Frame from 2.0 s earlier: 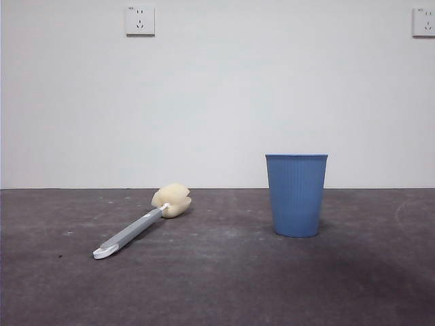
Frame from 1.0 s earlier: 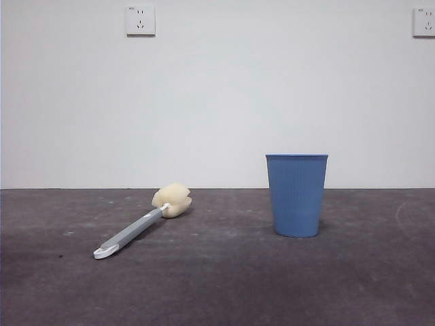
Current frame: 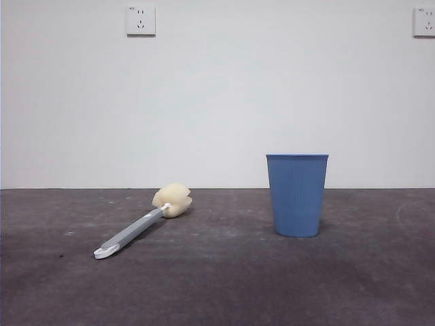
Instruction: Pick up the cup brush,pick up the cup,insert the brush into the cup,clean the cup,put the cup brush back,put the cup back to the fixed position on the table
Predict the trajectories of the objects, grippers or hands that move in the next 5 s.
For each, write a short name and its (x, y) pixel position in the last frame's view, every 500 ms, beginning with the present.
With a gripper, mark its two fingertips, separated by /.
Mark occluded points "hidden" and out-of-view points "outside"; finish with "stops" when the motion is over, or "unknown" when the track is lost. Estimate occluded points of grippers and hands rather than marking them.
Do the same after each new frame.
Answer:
sponge cup brush with grey handle: (145, 219) (145, 219) (145, 219) (146, 219) (150, 197) (121, 100) (91, 68) (85, 72) (86, 71) (87, 80) (98, 123)
blue ribbed plastic cup: (296, 194) (296, 194) (296, 194) (296, 194) (296, 194) (296, 194) (296, 194) (297, 193) (298, 192) (302, 160) (323, 139)
left gripper: outside outside (85, 212)/(145, 213) (95, 237)/(147, 245) (108, 216)/(124, 221) (72, 116)/(87, 119) (29, 84)/(42, 84) (19, 86)/(32, 87) (21, 85)/(34, 86) (3, 92)/(15, 95) (1, 129)/(1, 134)
right gripper: outside outside outside outside outside (338, 73)/(395, 120) (289, 171)/(352, 182) (277, 189)/(332, 194) (268, 189)/(313, 192) (272, 167)/(314, 159) (311, 173)/(326, 146)

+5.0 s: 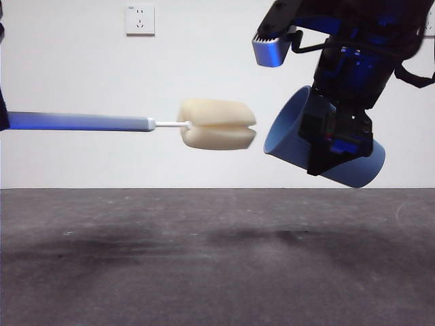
sponge cup brush with grey handle: (97, 123) (131, 131) (175, 156) (115, 143) (175, 157) (122, 146) (80, 113) (123, 129) (146, 201) (149, 214) (150, 219)
blue ribbed plastic cup: (323, 139) (317, 140) (291, 151) (298, 148) (293, 147) (296, 146) (314, 116) (342, 27) (356, 12) (338, 21) (316, 98)
left gripper: (0, 129)/(0, 133) (20, 141)/(29, 145) (86, 163)/(94, 170) (2, 146)/(2, 153) (86, 166)/(95, 172) (17, 149)/(24, 155) (15, 112)/(19, 117) (83, 146)/(99, 151) (116, 222)/(139, 227) (116, 237)/(161, 236) (115, 189)/(168, 178)
right gripper: (311, 173)/(326, 146) (319, 181)/(320, 151) (301, 198)/(298, 161) (304, 192)/(302, 157) (300, 193)/(298, 157) (297, 191)/(300, 156) (296, 148)/(321, 123) (301, 28)/(363, 22) (313, 5)/(379, 6) (296, 12)/(358, 20) (281, 95)/(335, 102)

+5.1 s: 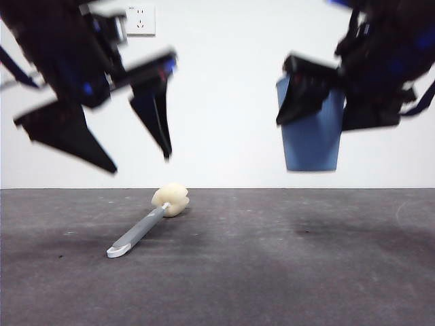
blue ribbed plastic cup: (311, 122) (300, 186) (298, 192) stops
left gripper: (114, 170)/(168, 158) (73, 71)/(125, 43) (70, 72)/(120, 45) (63, 77)/(113, 52) (58, 82)/(95, 65) (71, 77)/(81, 71) (71, 77)/(81, 71) outside outside outside outside
right gripper: (278, 122)/(330, 128) (271, 186)/(317, 187) (269, 191)/(315, 191) (280, 175)/(338, 180) (328, 112)/(381, 134) (380, 77)/(392, 89) (386, 82)/(392, 89) stops

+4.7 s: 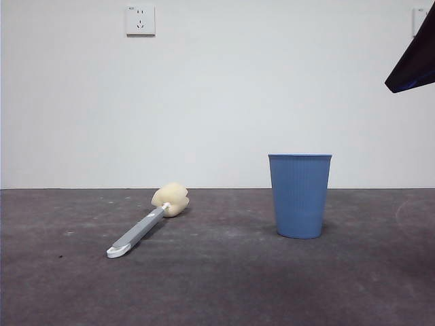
right gripper: (387, 84)/(394, 90) (387, 84)/(394, 90) (413, 55)/(419, 63) outside outside outside outside outside outside outside outside

